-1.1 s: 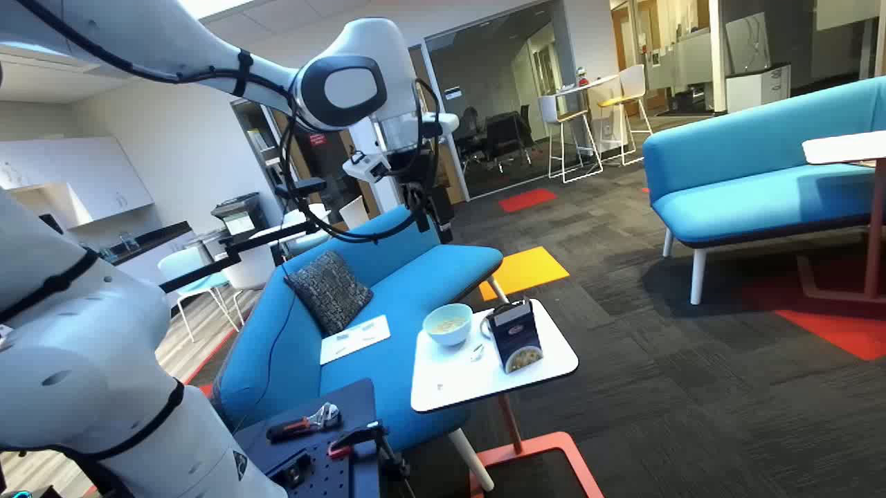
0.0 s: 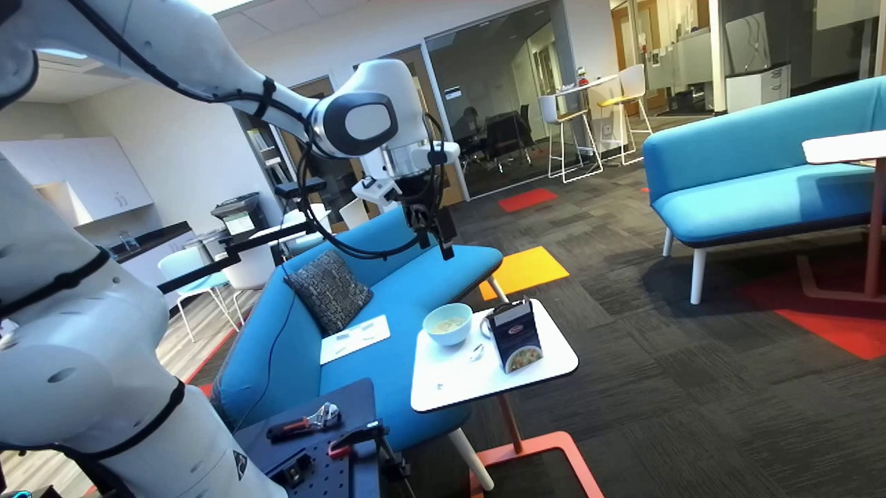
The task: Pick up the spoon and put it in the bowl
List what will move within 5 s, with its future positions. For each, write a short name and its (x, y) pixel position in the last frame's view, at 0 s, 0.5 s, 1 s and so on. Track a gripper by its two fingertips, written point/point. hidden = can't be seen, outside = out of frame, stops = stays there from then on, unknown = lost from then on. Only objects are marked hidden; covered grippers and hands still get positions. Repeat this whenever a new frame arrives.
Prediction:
silver metal spoon: (461, 367) (461, 367) (461, 367) (461, 367) (461, 367) (461, 367) (461, 367) (461, 367) (461, 367) (461, 361) (456, 341)
gripper: (450, 257)/(427, 247) (442, 279)/(424, 267) (438, 286)/(420, 274) (440, 315)/(423, 301) (444, 348)/(428, 332) (445, 367)/(430, 350) (453, 372)/(439, 354) (456, 374)/(444, 360) (455, 373)/(451, 368) (456, 370)/(455, 368) (447, 350)/(445, 348)

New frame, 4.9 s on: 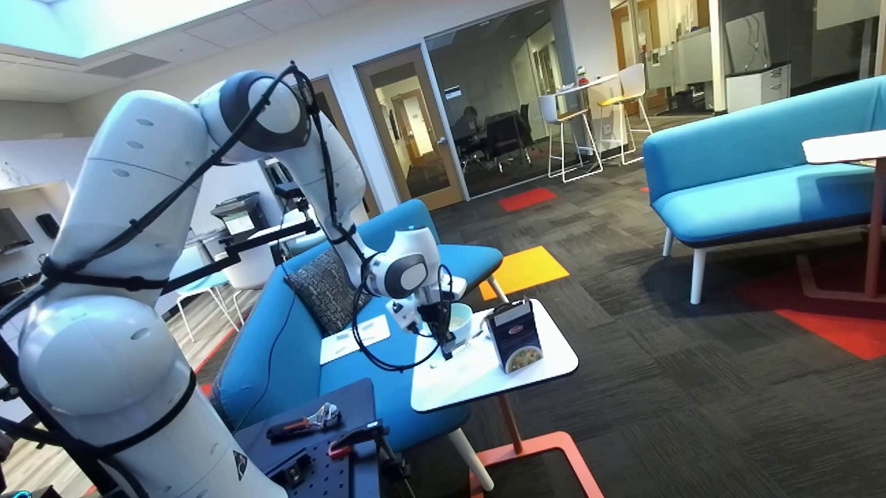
silver metal spoon: (457, 347) (453, 325) (445, 308) (440, 306) (436, 312) (440, 317) (445, 323) stops
gripper: (450, 356)/(448, 354) (448, 333)/(446, 332) (443, 311)/(440, 311) (439, 308)/(435, 308) (435, 313)/(431, 314) (441, 317)/(438, 318) (448, 323)/(445, 324) (447, 329)/(444, 330) (451, 327)/(448, 329) (460, 319)/(441, 327) (460, 301)/(432, 312)

